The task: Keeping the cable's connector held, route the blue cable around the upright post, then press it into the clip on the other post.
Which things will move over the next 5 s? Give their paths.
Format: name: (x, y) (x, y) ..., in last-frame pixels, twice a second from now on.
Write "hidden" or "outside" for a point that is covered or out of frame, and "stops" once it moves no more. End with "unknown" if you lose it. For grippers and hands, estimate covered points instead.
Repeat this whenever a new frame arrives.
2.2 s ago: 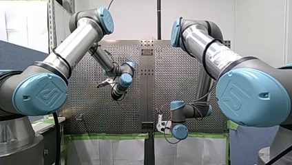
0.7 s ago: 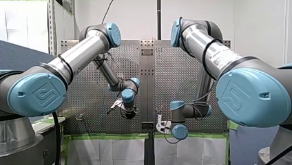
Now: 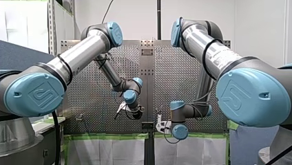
robot's left gripper: (140, 117) (143, 117) (148, 115) (149, 115) (150, 114) (149, 114) (148, 115) (148, 115) (146, 118) stops
robot's right gripper: (171, 124) (171, 124) (169, 124) (169, 123) (168, 124) (168, 124) (168, 124) (168, 124) (168, 124) (166, 124) (164, 124)

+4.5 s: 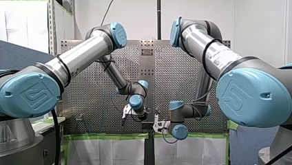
blue cable: (125, 107) (125, 107) (125, 107) (127, 107) (128, 107) (129, 107) (130, 108) stops
robot's left gripper: (145, 117) (145, 117) (146, 117) (149, 118) (150, 117) (152, 114) (150, 118) (147, 116) (148, 116) (150, 115) (151, 111)
robot's right gripper: (166, 124) (164, 124) (165, 124) (169, 123) (174, 120) (177, 116) (180, 116) (184, 115) (188, 115) (190, 114) (191, 112)

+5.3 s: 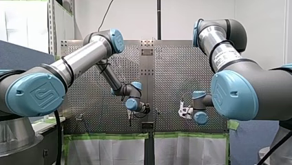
robot's left gripper: (149, 110) (147, 109) (147, 110) (150, 113) (152, 110) (155, 114) (155, 113) (155, 112) (156, 108) (150, 105) (144, 102)

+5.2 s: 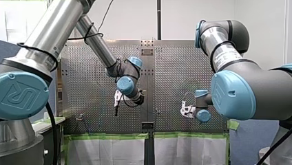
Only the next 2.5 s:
robot's left gripper: (142, 100) (138, 94) (132, 87) (126, 85) stops

